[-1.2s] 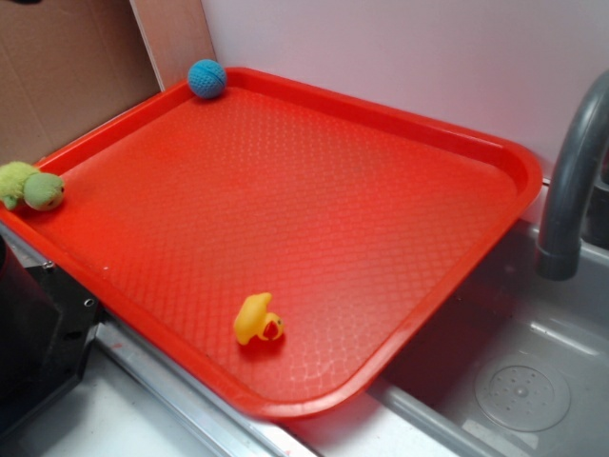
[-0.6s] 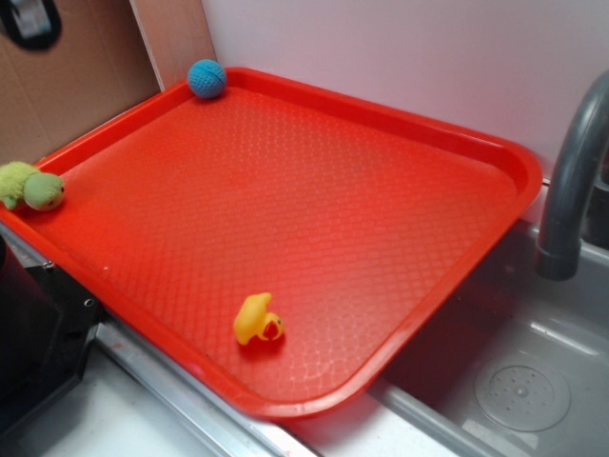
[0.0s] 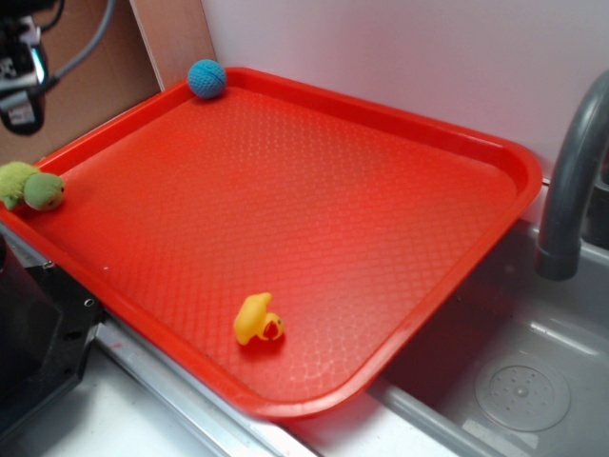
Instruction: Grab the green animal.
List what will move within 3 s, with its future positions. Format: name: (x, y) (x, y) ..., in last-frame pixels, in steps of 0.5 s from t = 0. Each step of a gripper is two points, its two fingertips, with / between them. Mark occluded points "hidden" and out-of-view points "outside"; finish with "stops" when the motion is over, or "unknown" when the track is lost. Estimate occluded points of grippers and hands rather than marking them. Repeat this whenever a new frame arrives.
green plush turtle: (29, 187) (29, 187) (29, 187) (29, 187) (29, 183) (45, 175) (69, 115)
robot's right gripper: (40, 87)/(44, 122) (56, 123)/(58, 169) (58, 123)/(59, 169) (35, 158)/(26, 205) (24, 173)/(13, 212) (32, 176)/(26, 205) (61, 123)/(60, 147)

